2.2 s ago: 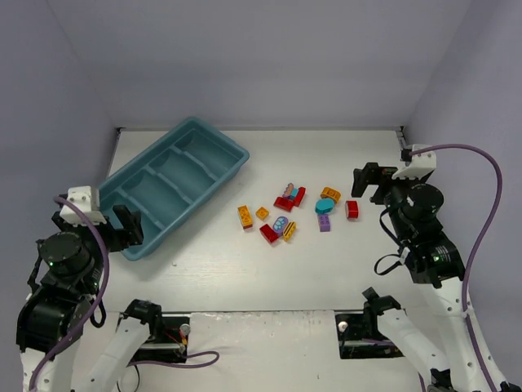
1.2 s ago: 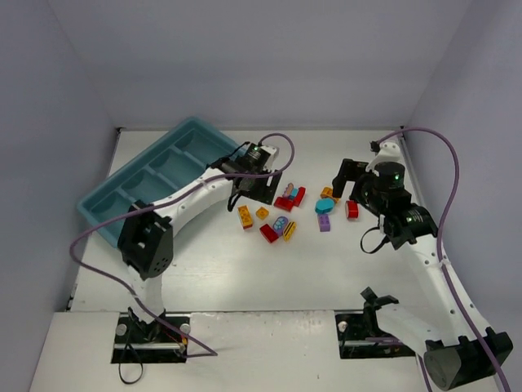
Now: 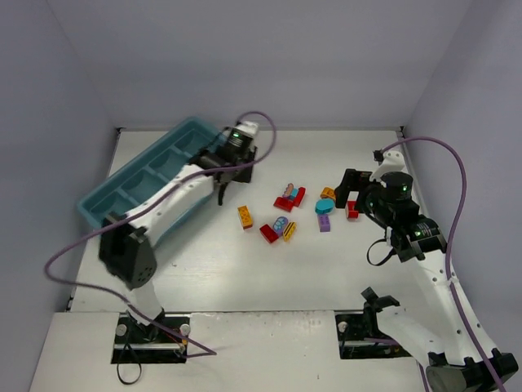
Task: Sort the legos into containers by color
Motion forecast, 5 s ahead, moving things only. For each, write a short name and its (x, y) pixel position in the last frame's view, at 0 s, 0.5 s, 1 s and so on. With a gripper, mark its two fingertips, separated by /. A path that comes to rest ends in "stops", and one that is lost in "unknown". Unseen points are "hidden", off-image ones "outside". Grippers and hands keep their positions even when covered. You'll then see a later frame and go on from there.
red rectangular brick: (268, 234) (268, 234) (268, 234) (268, 234) (268, 234) (268, 234) (268, 233) hidden (153, 177) (149, 190) (148, 194)
robot's left gripper: (243, 172)/(248, 173) (123, 185)/(129, 183) (111, 210)/(128, 198) (182, 183)/(203, 179) (264, 217)/(282, 227) (270, 224)/(286, 237) (268, 231)/(280, 241) (256, 205)/(269, 214) (160, 173)/(176, 173) (144, 186)/(163, 184) (193, 172)/(215, 171)
robot's right gripper: (336, 190)/(366, 191) (332, 192)/(361, 192) (333, 192)/(363, 192) (335, 193)/(364, 193) (330, 196)/(359, 197) (329, 200)/(358, 200) stops

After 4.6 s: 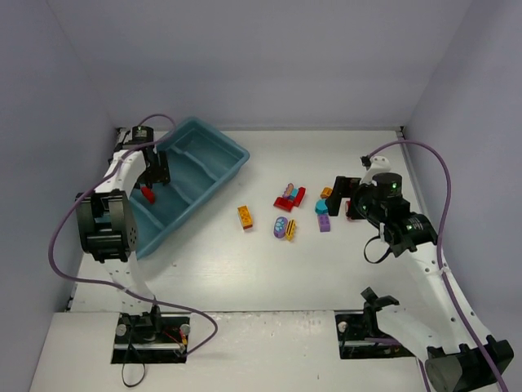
red rectangular brick: (283, 203) (283, 203) (283, 203) (284, 204) hidden hidden (154, 187) (157, 199) (157, 199) hidden hidden
robot's left gripper: (146, 186)/(165, 183) (215, 173)/(238, 174) (276, 199)/(298, 203) (278, 204)/(295, 208) (259, 192)/(271, 195) (145, 170)/(159, 166) (141, 179)/(160, 175) (182, 172)/(204, 169) (278, 203)/(300, 205) (248, 199)/(270, 199) (212, 199)/(234, 198)
robot's right gripper: (326, 201)/(355, 201) (326, 201)/(354, 202) (327, 200)/(355, 202) (327, 201)/(354, 204) (326, 201)/(354, 204) (323, 203)/(351, 206) (323, 204)/(350, 206) (324, 205)/(352, 208) (330, 205)/(350, 208) (320, 221)/(340, 226) (317, 227)/(332, 230)

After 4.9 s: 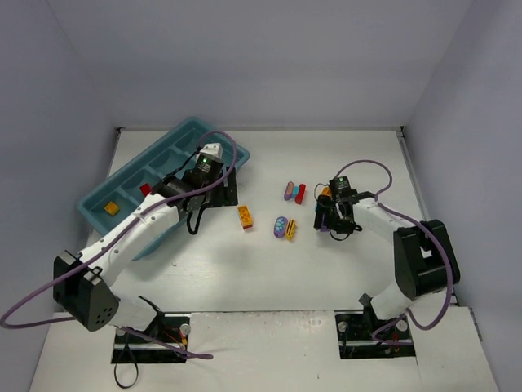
purple rectangular brick: (324, 222) (325, 222) hidden hidden hidden (192, 187) (192, 187) (192, 187) hidden hidden hidden
red rounded brick with flower print: hidden hidden (352, 209) (352, 209) (352, 209) (352, 209) (352, 209) (348, 208) (316, 195) (281, 196) (260, 204)
robot's left gripper: (214, 199)/(237, 198) (205, 199)/(228, 198) (173, 196)/(196, 192) (152, 216)/(176, 209) (146, 229)/(170, 220) (153, 224)/(176, 216) (162, 218)/(185, 212) (164, 219)/(187, 214) (171, 223)/(193, 218) (216, 195)/(233, 189) (252, 199)/(270, 195)
robot's right gripper: (317, 228)/(334, 231) (321, 222)/(327, 223) (276, 180)/(282, 179) (200, 177)/(205, 173) (179, 175)/(194, 164) (249, 164)/(270, 160) (336, 195)/(357, 200) (343, 210)/(358, 213) (340, 204)/(347, 205) (277, 207)/(282, 203) (261, 210)/(266, 205)

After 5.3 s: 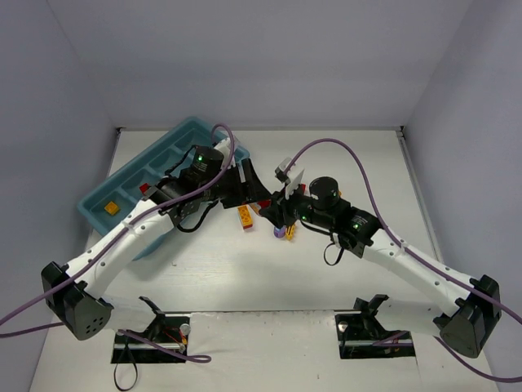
red rounded brick with flower print: (260, 204) (259, 204) (180, 186) (151, 199) (173, 213) (173, 213) (173, 213) (173, 213) hidden hidden (173, 213)
teal rounded brick: hidden hidden hidden hidden hidden (321, 203) (313, 199) (290, 202) (267, 210) (259, 208) (242, 184)
robot's left gripper: (257, 201)/(271, 197) (257, 199)/(264, 197) (172, 178)/(180, 175) (140, 188)/(158, 179) (140, 177)/(161, 166) (160, 195)/(183, 187) (181, 200)/(203, 194) (224, 194)/(244, 191) (259, 204)/(277, 204) (271, 209)/(276, 209) (239, 173)/(245, 172)
robot's right gripper: (260, 211)/(265, 205) (260, 213)/(272, 200) (274, 202)/(298, 191) (305, 196)/(333, 197) (310, 211)/(336, 215) (312, 202)/(336, 207) (311, 204)/(326, 204) (272, 201)/(285, 190) (254, 214)/(264, 199) (254, 216)/(263, 200) (272, 199)/(297, 182)

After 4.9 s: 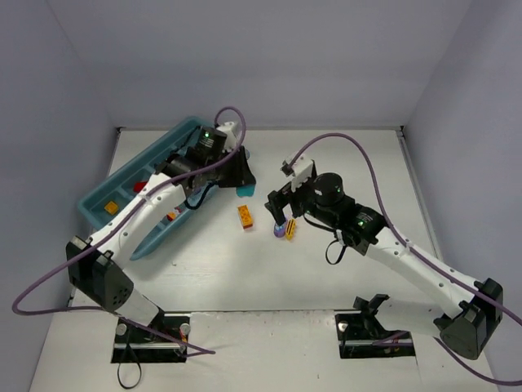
teal rounded brick: (245, 189) (216, 145) hidden (197, 149) (197, 149) hidden hidden hidden hidden (197, 149) (197, 149)
orange-yellow rounded brick with print: hidden hidden (323, 190) (323, 191) (321, 192) hidden (237, 203) (232, 202) (222, 198) (127, 200) (132, 229)
robot's left gripper: (247, 182)/(253, 182) (210, 138)/(216, 136) (199, 137)/(216, 132) (189, 152)/(209, 146) (176, 194)/(197, 190) (200, 189)/(218, 183) (231, 196)/(249, 193) (238, 202)/(247, 201) (219, 194)/(226, 193) (121, 198)/(128, 193) (111, 214)/(128, 200)
robot's right gripper: (266, 204)/(289, 184) (298, 190)/(328, 184) (313, 191)/(341, 189) (315, 190)/(339, 185) (313, 192)/(318, 190) (264, 192)/(268, 186) (237, 209)/(241, 201) (236, 210)/(239, 203) (235, 214)/(249, 188) (253, 209)/(274, 191) (251, 217)/(272, 207)

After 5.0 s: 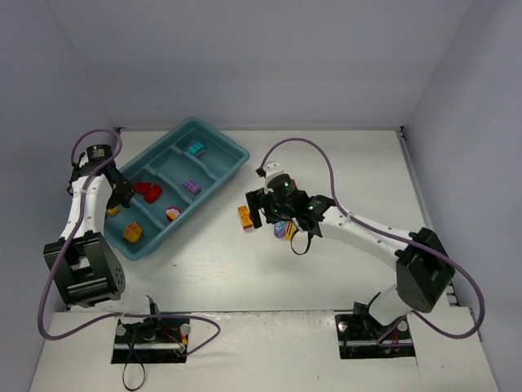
long yellow brick stacked on red brick: (245, 216) (245, 216) (246, 216) (248, 216) (249, 208) (251, 190) (255, 201) (259, 203) (263, 201) (274, 196) (283, 190)
small teal square brick: hidden hidden hidden hidden hidden (242, 188) (246, 200) (249, 203) (250, 202) (250, 201) hidden
robot's left gripper: (110, 213)/(128, 200) (129, 212)/(147, 197) (141, 223)/(160, 210) (144, 224)/(163, 212) (155, 223)/(174, 212) (192, 200)/(207, 200) (236, 192)/(245, 206) (248, 198)/(252, 210) (254, 206)/(255, 211) (248, 201)/(249, 205) (215, 151)/(220, 152)
robot's right gripper: (250, 217)/(271, 208) (239, 213)/(259, 207) (241, 217)/(255, 214) (244, 216)/(252, 214) (243, 212)/(249, 209) (245, 191)/(249, 185) (252, 209)/(253, 201) (257, 209)/(257, 202) (259, 210)/(259, 202) (274, 200)/(274, 193) (281, 197)/(284, 191)

